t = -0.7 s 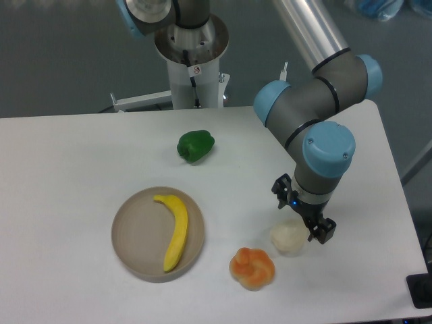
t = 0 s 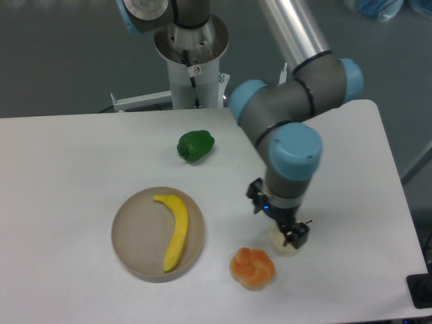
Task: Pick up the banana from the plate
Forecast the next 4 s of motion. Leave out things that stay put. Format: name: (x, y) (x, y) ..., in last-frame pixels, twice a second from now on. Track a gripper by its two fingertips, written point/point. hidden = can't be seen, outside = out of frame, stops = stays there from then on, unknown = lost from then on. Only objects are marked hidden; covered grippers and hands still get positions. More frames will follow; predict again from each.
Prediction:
yellow banana: (178, 230) (178, 230) (178, 230) (178, 230) (176, 230) (172, 230) (199, 230) (256, 223) (290, 209)
gripper: (290, 243)/(262, 212) (233, 241)/(197, 220) (202, 235)/(165, 223) (190, 242)/(155, 231) (185, 242)/(162, 235) (173, 240)/(173, 240) (196, 245)/(196, 245) (260, 236)/(260, 236) (297, 216)/(296, 215)

